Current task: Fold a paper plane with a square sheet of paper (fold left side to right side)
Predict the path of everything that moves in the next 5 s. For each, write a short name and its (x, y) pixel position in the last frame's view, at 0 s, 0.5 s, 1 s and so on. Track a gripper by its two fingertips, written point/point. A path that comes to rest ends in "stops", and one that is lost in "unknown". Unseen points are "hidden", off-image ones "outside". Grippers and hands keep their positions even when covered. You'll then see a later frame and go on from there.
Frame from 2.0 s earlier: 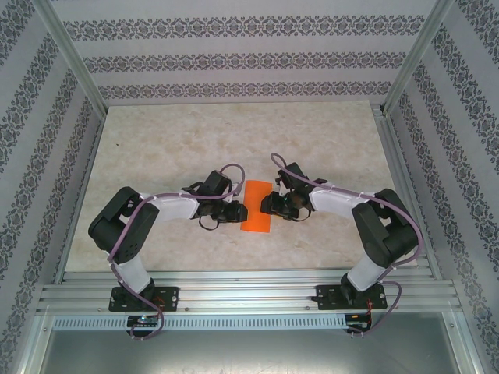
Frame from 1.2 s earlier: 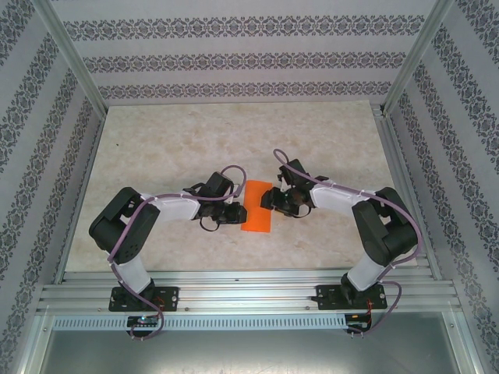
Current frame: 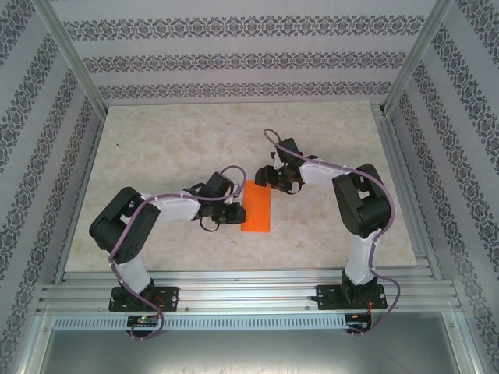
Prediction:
robot's left gripper: (240, 220)/(244, 220) (241, 220)/(244, 220) (241, 220)/(244, 220) (241, 220)/(244, 220) (241, 220)/(244, 220) (233, 216)/(242, 217) (246, 222)/(259, 231) (253, 218)/(267, 229) (258, 223)/(259, 224) (260, 226)/(260, 226) (255, 219)/(256, 220)
robot's right gripper: (257, 183)/(269, 187) (254, 188)/(267, 191) (256, 187)/(268, 191) (254, 182)/(266, 184) (257, 190)/(265, 192) (259, 195)/(261, 196) (260, 196)/(261, 197) (259, 196)/(261, 197) (260, 197)/(261, 198) (259, 191)/(268, 195) (275, 202)/(281, 204)

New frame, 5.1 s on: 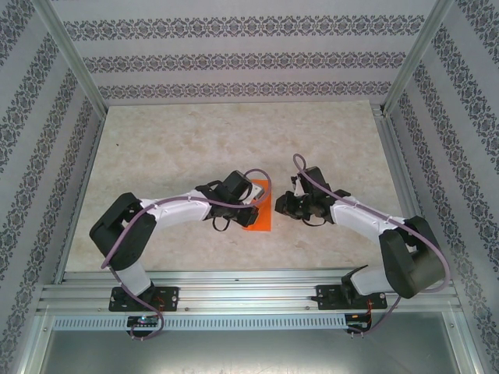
robot's left gripper: (254, 218)/(255, 218) (249, 215)/(249, 215) (247, 213)/(247, 213) (246, 210)/(247, 210) (246, 210)/(246, 210) (247, 210)/(247, 210) (247, 210)/(248, 210) (243, 203)/(251, 207) (245, 207)/(250, 209) stops
robot's right gripper: (275, 208)/(279, 210) (265, 221)/(267, 222) (266, 224)/(267, 225) (266, 224)/(267, 225) (265, 223)/(268, 224) (257, 209)/(265, 213) (255, 210)/(261, 214) (256, 211)/(261, 215) (256, 211)/(261, 215) (256, 211)/(262, 215) (261, 215)/(267, 218)

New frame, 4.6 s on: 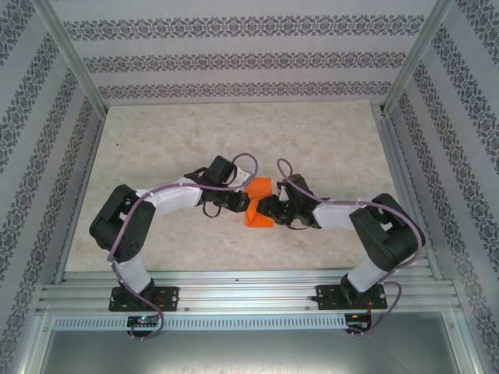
robot's right gripper: (256, 211)/(263, 215) (262, 218)/(268, 221) (267, 223)/(270, 224) (267, 224)/(269, 225) (266, 224)/(269, 225) (266, 224)/(268, 225) (266, 224)/(268, 225) (266, 221)/(269, 222) (259, 208)/(261, 209) (254, 207)/(255, 208) (254, 207)/(255, 208)

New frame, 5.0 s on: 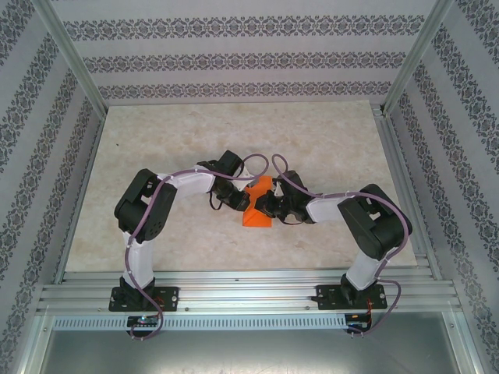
robot's left gripper: (246, 208)/(246, 208) (246, 208)/(246, 208) (246, 208)/(246, 208) (246, 207)/(247, 207) (243, 200)/(248, 203) (243, 210)/(247, 212) (251, 220)/(255, 221) (248, 220)/(253, 221) stops

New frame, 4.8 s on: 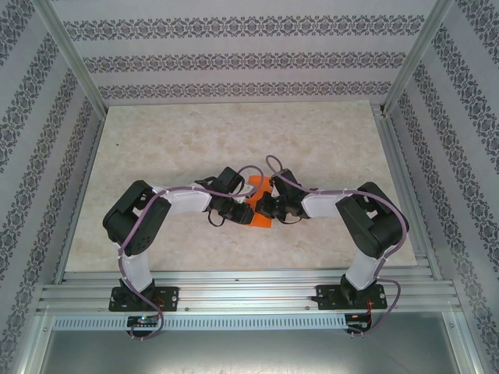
robot's left gripper: (248, 220)/(251, 221) (249, 220)/(252, 221) (251, 217)/(254, 219) (251, 217)/(254, 219) (251, 217)/(254, 219) (247, 221)/(250, 222) (239, 228)/(242, 229) (252, 213)/(254, 214) (249, 220)/(251, 221) stops
robot's right gripper: (255, 211)/(255, 211) (259, 208)/(259, 208) (270, 198)/(270, 198) (280, 188)/(280, 188) (263, 204)/(263, 204) (261, 204)/(262, 204) (261, 203)/(262, 203) (261, 203)/(262, 203) (262, 203)/(263, 204) (258, 210)/(259, 210) (253, 212)/(253, 212)

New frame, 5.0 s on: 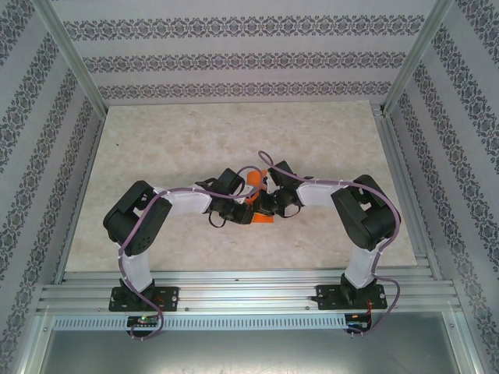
orange paper sheet: (260, 197) (260, 197) (264, 197) (266, 196) (266, 196) (265, 197) (263, 198) (263, 198) (263, 198) (262, 197) (270, 173)
robot's left gripper: (249, 221)/(251, 221) (249, 221)/(251, 221) (251, 218)/(252, 219) (252, 217)/(253, 218) (249, 218)/(252, 219) (239, 195)/(248, 196) (248, 194)/(255, 194) (251, 196)/(254, 196) (251, 196)/(253, 196) (250, 195)/(252, 195) (231, 183)/(245, 180)
robot's right gripper: (253, 212)/(253, 212) (253, 211)/(254, 211) (262, 205)/(263, 205) (275, 197)/(276, 197) (290, 188)/(295, 190) (280, 193)/(288, 198) (277, 193)/(284, 198) (274, 195)/(282, 200) (269, 196)/(276, 200) (265, 195)/(268, 198) (272, 178)/(272, 178)

